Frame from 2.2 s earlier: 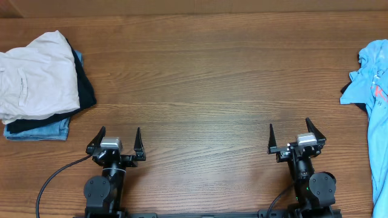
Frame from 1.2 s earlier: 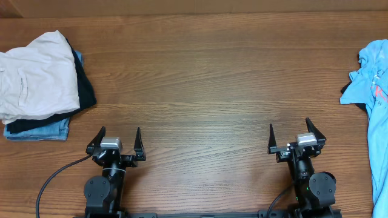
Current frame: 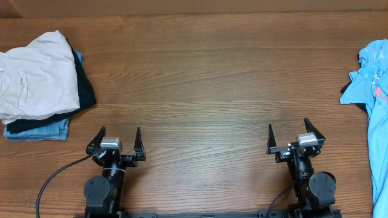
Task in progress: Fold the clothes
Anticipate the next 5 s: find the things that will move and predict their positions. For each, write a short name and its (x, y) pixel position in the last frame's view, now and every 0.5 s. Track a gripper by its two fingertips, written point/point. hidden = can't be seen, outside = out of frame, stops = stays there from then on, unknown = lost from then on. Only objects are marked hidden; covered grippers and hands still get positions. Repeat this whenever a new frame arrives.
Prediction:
light blue printed T-shirt: (378, 109) (378, 109) (378, 109) (378, 109) (378, 109) (378, 109) (378, 109) (378, 108) (376, 107) (351, 106) (274, 107)
robot's right gripper: (270, 126)/(304, 119) (290, 111)/(328, 108) (321, 18)/(364, 24) (355, 46)/(374, 54) (346, 69)/(358, 75) (348, 69)/(360, 74) (347, 71)/(358, 76) (352, 75)/(356, 77) (378, 55)/(378, 55) (291, 25)/(291, 25) (157, 83)/(158, 83)

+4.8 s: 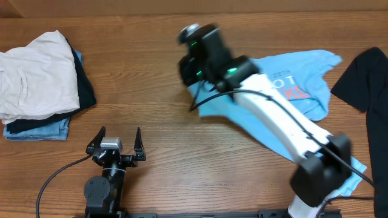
light blue printed T-shirt: (281, 108) (265, 107) stops
robot's right gripper: (181, 66)/(181, 66) (151, 82)/(166, 73) (220, 115)/(220, 115) (202, 135)/(202, 135) (203, 135)/(203, 135) (202, 133)/(202, 133) (206, 135)/(206, 135) (200, 127)/(200, 127) (201, 126)/(201, 126) (205, 137)/(205, 137) (197, 133)/(197, 133)

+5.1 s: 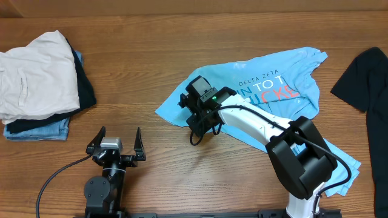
light blue printed T-shirt: (265, 107) (265, 107) (265, 108) (262, 111) (258, 115) (255, 117) (253, 117) (253, 117) (251, 116) (238, 110) (214, 105)
robot's left gripper: (105, 128)/(138, 128) (105, 128)/(138, 128) (105, 128)/(138, 128) (105, 128)/(138, 128) (105, 128)/(138, 128) (108, 122)/(141, 126) (159, 40)/(189, 57) (233, 58)/(249, 75) (225, 68)/(233, 76) (182, 60)/(186, 62) (126, 64)/(143, 62)
robot's right gripper: (195, 128)/(195, 128) (199, 131)/(200, 131) (202, 150)/(202, 150) (200, 129)/(200, 129) (192, 148)/(193, 147) (283, 55)/(296, 57) (354, 59)/(385, 77) stops

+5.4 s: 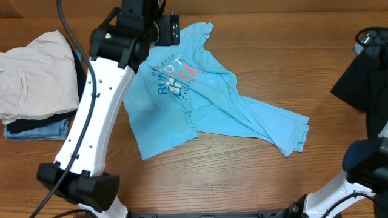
light blue printed T-shirt: (195, 101) (195, 101) (195, 101) (195, 101) (195, 101) (195, 101) (198, 99) (210, 94) (215, 91) stops
robot's left gripper: (140, 26)/(172, 26) (144, 44)/(178, 44) (135, 42)/(169, 43) stops
robot's right gripper: (358, 49)/outside (295, 66)/(311, 70) (261, 111)/(269, 111) (262, 125)/(270, 125) (259, 129)/(267, 130) (262, 125)/(262, 125) (272, 92)/(272, 92) (296, 63)/(296, 63) (291, 35)/(302, 34) (293, 56)/(324, 61) (304, 118)/(317, 127)

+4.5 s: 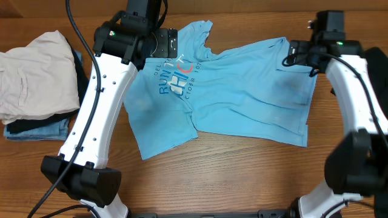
light blue printed T-shirt: (217, 90) (217, 90) (217, 90) (217, 91) (221, 91) (227, 92) (227, 99) (226, 106) (223, 108) stops
robot's left gripper: (134, 42)/(169, 43) (134, 42)/(169, 43) (134, 42)/(169, 43) (134, 42)/(169, 43) (135, 58)/(167, 58) (146, 136)/(169, 133) (150, 162)/(160, 160) (146, 189)/(157, 186) (135, 188)/(160, 182) (158, 66)/(174, 63) (175, 55)/(175, 55)
robot's right gripper: (293, 56)/(324, 61) (304, 118)/(317, 127) (297, 138)/(307, 148) (302, 144)/(303, 144) (319, 144)/(319, 144) (329, 142)/(329, 142) (329, 145)/(329, 145) (330, 160)/(333, 165) (342, 112)/(358, 131) (333, 94)/(352, 118) (333, 93)/(352, 117)

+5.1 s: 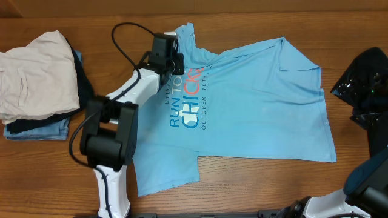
robot's left gripper: (175, 60)/(175, 60) (161, 68)/(161, 68) (151, 61)/(161, 59) (170, 61)/(180, 59) (170, 70)/(179, 68) (171, 68)/(177, 67) (181, 53)/(181, 53) (182, 32)/(182, 32) (189, 24)/(189, 24) (190, 18)/(193, 17) (164, 5)/(180, 2)

